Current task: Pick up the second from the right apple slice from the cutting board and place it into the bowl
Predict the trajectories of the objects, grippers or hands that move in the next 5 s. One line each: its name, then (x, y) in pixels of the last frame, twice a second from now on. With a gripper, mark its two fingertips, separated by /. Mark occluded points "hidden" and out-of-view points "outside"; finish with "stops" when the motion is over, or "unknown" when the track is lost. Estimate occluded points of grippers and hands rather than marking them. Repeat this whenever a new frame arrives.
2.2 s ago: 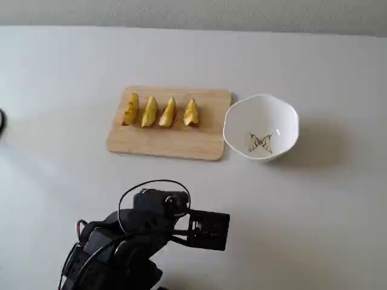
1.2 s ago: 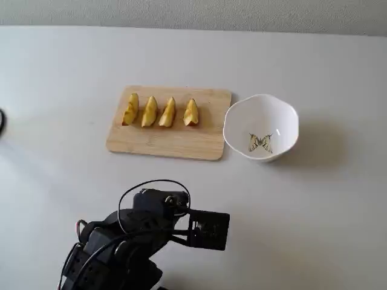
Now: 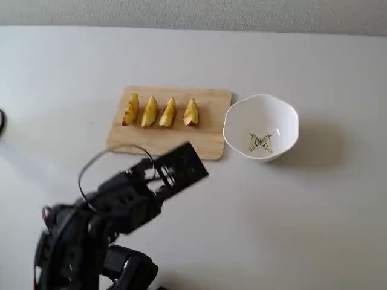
yellow apple slice with browned patch: (167, 112) (167, 112) (167, 112) (167, 112) (168, 113) (167, 113) (169, 91) (189, 71) (226, 106) (254, 135) (253, 137)
gripper: (166, 181)/(156, 161) (153, 117)/(139, 102) (168, 111)/(155, 99) (173, 119)/(158, 106) (176, 122)/(161, 108) (176, 119)/(171, 115) (159, 92)/(154, 86) (245, 77)/(244, 66) (271, 116)/(272, 86) (219, 64)/(215, 27) (50, 98)/(47, 95)

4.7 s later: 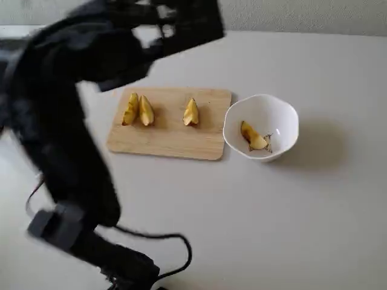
gripper: (150, 34)/(147, 23) (53, 153)/(50, 151) (173, 175)/(173, 175) (186, 212)/(186, 212) (186, 212)/(186, 212) (186, 212)/(186, 212) (186, 212)/(186, 212) (186, 212)/(186, 212) (186, 212)/(186, 212) (186, 212)/(186, 212) (182, 210)/(182, 210)

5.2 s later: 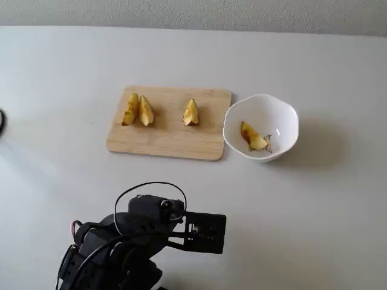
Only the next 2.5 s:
gripper: (182, 210)/(182, 210) (182, 210)/(182, 210) (190, 215)/(190, 215) stops

